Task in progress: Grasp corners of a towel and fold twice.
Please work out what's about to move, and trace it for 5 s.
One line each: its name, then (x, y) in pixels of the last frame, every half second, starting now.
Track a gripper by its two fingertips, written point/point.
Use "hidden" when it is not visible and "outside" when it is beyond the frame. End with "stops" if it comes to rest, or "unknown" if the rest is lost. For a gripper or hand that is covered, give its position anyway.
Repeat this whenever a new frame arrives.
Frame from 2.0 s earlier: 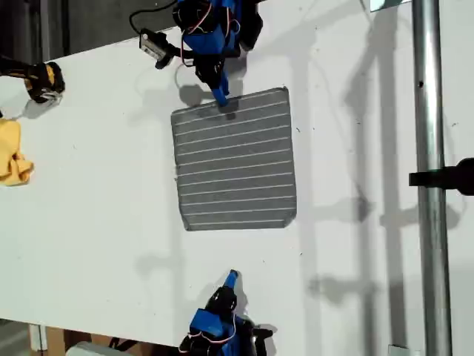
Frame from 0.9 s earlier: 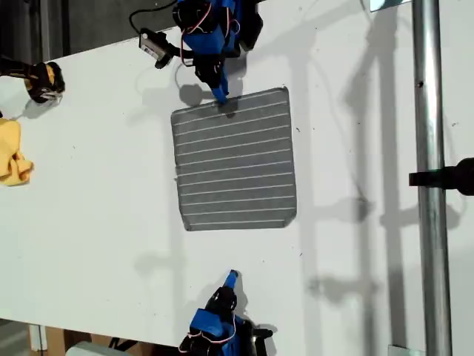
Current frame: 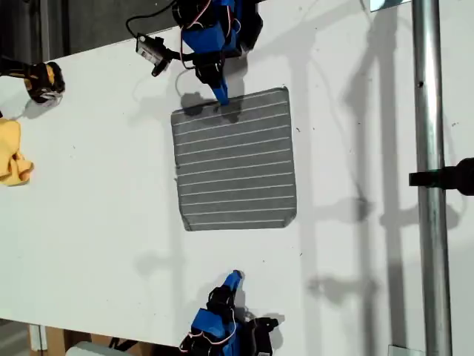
robot's right gripper: (224, 99)/(224, 100) (220, 102)/(220, 102) (236, 111)/(236, 111) (257, 102)/(257, 102) (258, 90)/(273, 97) (263, 84)/(279, 96) (268, 89)/(285, 101) (262, 91)/(275, 103) (264, 94)/(264, 95) stops

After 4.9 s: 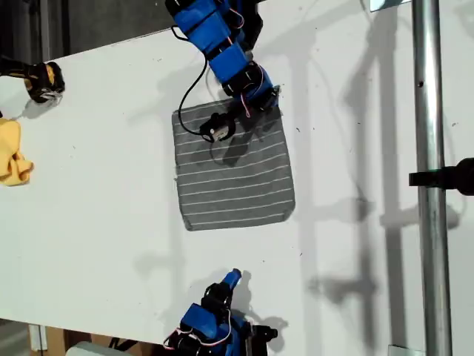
gray striped towel: (233, 162) (233, 162) (233, 162) (233, 162) (233, 162) (232, 162) (229, 162) (232, 161) (233, 160) (225, 161) (214, 161)
robot's left gripper: (238, 270)/(238, 270) (246, 236)/(246, 236) (253, 216)/(258, 213) (255, 217)/(273, 210) (273, 215)/(290, 206) (278, 214)/(292, 205) (278, 215)/(280, 214) (273, 221)/(274, 221) (274, 222)/(275, 222) (245, 218)/(246, 217) (206, 217)/(206, 216)
robot's right gripper: (264, 96)/(264, 96) (263, 96)/(263, 96) (263, 96)/(263, 96) (263, 96)/(263, 96) (263, 96)/(263, 96) (263, 96)/(263, 96) (263, 96)/(263, 96) (262, 99)/(262, 99) (272, 108)/(272, 108) (240, 110)/(240, 111) (198, 109)/(198, 109)

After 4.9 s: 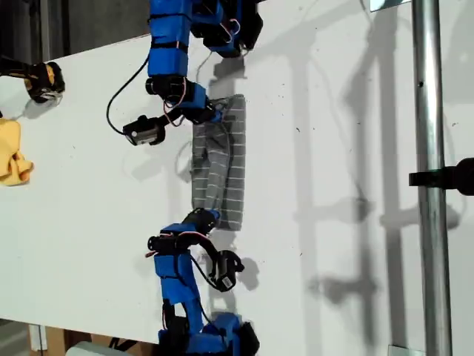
gray striped towel: (218, 162) (203, 161) (201, 162) (206, 162) (210, 162) (211, 162) (214, 162) (217, 161) (217, 161) (217, 161) (219, 169)
robot's left gripper: (215, 216)/(215, 215) (191, 219)/(191, 218) (188, 221)/(188, 220) (212, 222)/(213, 222) (220, 225)/(220, 224) (215, 230)/(221, 222) (204, 250)/(211, 240) (205, 271)/(207, 262) (220, 268)/(221, 265) (223, 268)/(224, 265) (223, 269)/(225, 265)
robot's right gripper: (210, 111)/(210, 111) (178, 104)/(179, 104) (184, 107)/(184, 107) (210, 103)/(210, 103) (218, 98)/(218, 98) (213, 95)/(213, 95) (202, 86)/(207, 103) (197, 73)/(191, 88) (214, 81)/(210, 101) (211, 86)/(208, 108) (208, 97)/(210, 119)

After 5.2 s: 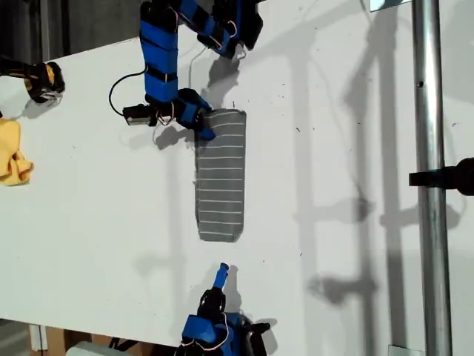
gray striped towel: (220, 174) (220, 169) (222, 147) (222, 149) (220, 161) (219, 173) stops
robot's left gripper: (223, 269)/(225, 265) (223, 269)/(225, 265) (223, 269)/(225, 266) (223, 269)/(225, 266) (224, 269)/(225, 266) (225, 269)/(226, 266) (225, 269)/(226, 266) (225, 269)/(226, 266) (225, 267)/(226, 265) (231, 270)/(231, 268) (234, 272)/(234, 270)
robot's right gripper: (210, 111)/(212, 129) (207, 116)/(207, 117) (208, 81)/(208, 81) (193, 118)/(193, 118) (197, 155)/(197, 155) (202, 182)/(202, 183) (205, 189)/(205, 201) (179, 185)/(178, 194) (165, 146)/(165, 146) (198, 103)/(198, 103) (216, 91)/(214, 95)

